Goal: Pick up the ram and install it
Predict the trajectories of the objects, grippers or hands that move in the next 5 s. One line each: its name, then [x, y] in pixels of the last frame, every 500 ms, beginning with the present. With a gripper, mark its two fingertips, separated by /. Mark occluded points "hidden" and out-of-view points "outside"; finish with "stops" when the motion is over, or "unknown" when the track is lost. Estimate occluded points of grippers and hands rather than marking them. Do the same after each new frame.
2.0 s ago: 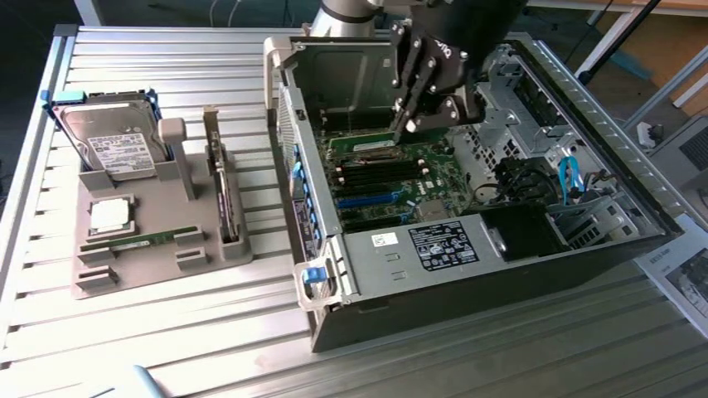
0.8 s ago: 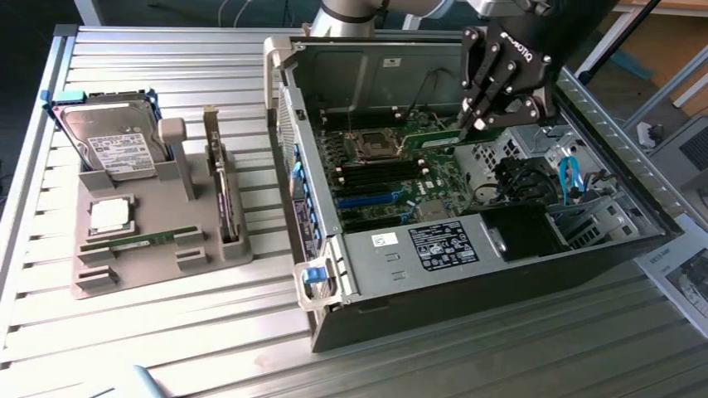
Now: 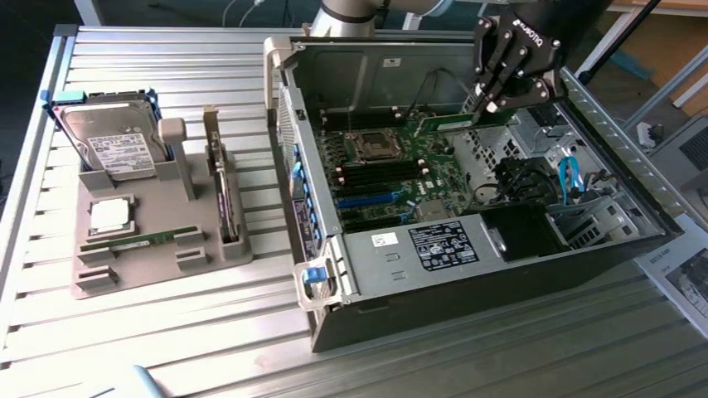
green RAM stick: [467, 122] [469, 121] [471, 120] [473, 119] [475, 118] [471, 122] [464, 126] [458, 130] [450, 135] [439, 140] [428, 145]
black two-finger gripper: [477, 122]/[472, 117] [479, 121]/[475, 117] [481, 121]/[477, 116] [483, 120]/[480, 116] [485, 120]/[482, 115] [480, 123]/[477, 118] [472, 128]/[470, 123] [465, 132]/[463, 127] [457, 137]/[455, 131] [446, 141]/[444, 136] [435, 146]/[433, 140]

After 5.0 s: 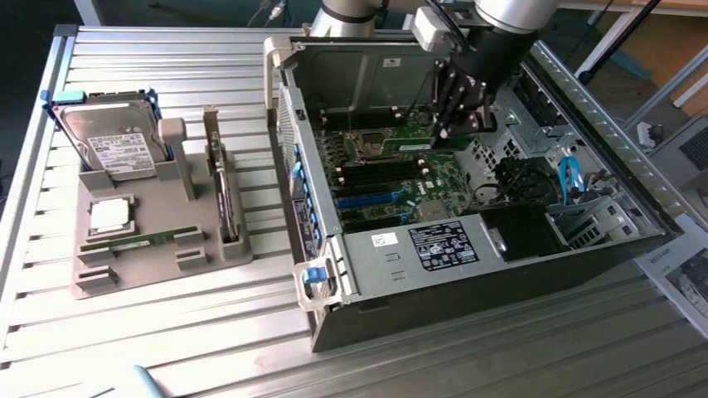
green RAM stick: [428, 145] [421, 148] [412, 151] [406, 155] [402, 158] [397, 161] [393, 164] [389, 166] stops
black two-finger gripper: [435, 146]/[433, 140] [428, 149]/[426, 144] [418, 153]/[416, 147] [413, 156]/[411, 151] [408, 159]/[406, 154] [403, 161]/[401, 156] [399, 164]/[397, 158] [396, 166]/[393, 161] stops

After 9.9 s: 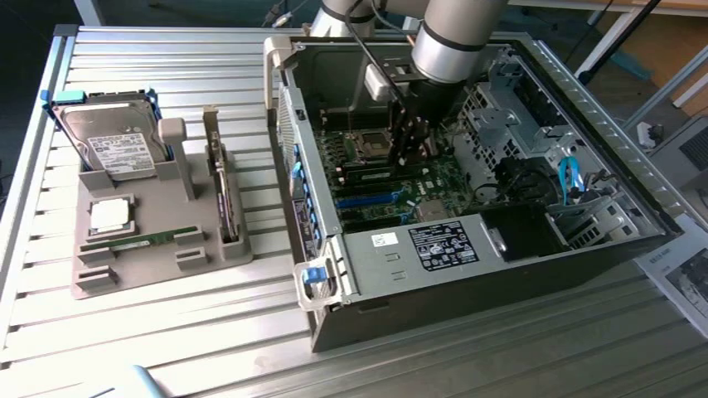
black two-finger gripper: [396, 170]/[392, 159] [399, 164]/[395, 155] [402, 159]/[399, 151] [405, 153]/[403, 147] [417, 151]/[414, 146] [430, 150]/[428, 145] [440, 150]/[437, 146] [436, 153]/[433, 149] [432, 157]/[429, 152] [428, 160]/[425, 156] [424, 163]/[422, 159]

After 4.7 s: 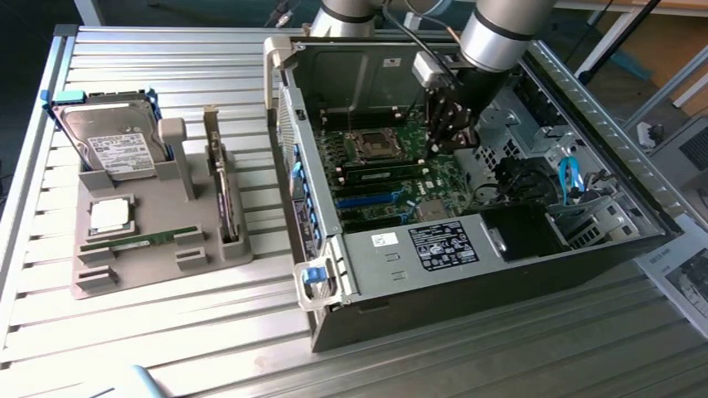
black two-finger gripper: [426, 161]/[424, 157] [422, 165]/[420, 160] [421, 166]/[418, 162] [421, 164]/[419, 160] [422, 162]/[420, 157] [423, 160]/[421, 155] [420, 159]/[418, 154] [401, 161]/[399, 156] [388, 162]/[385, 158] [377, 164]/[375, 159] [367, 165]/[365, 161]

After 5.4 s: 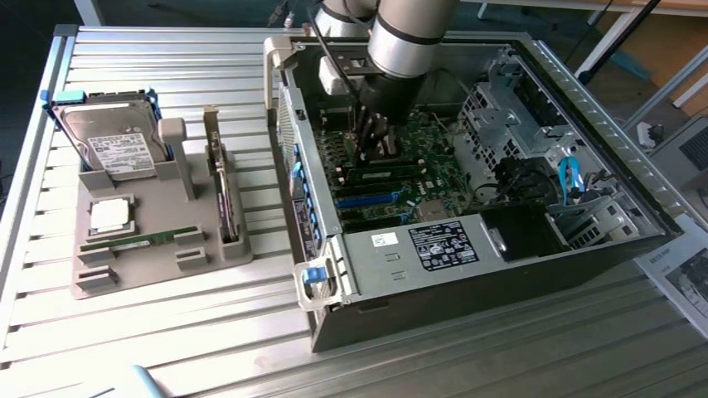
black two-finger gripper: [358, 167]/[357, 163] [358, 169]/[357, 164] [357, 170]/[356, 166] [356, 172]/[355, 167] [355, 173]/[354, 169] [357, 169]/[356, 165] [360, 159]/[359, 155] [364, 149]/[363, 144] [369, 145]/[367, 141] [377, 144]/[376, 140] [395, 143]/[394, 138]

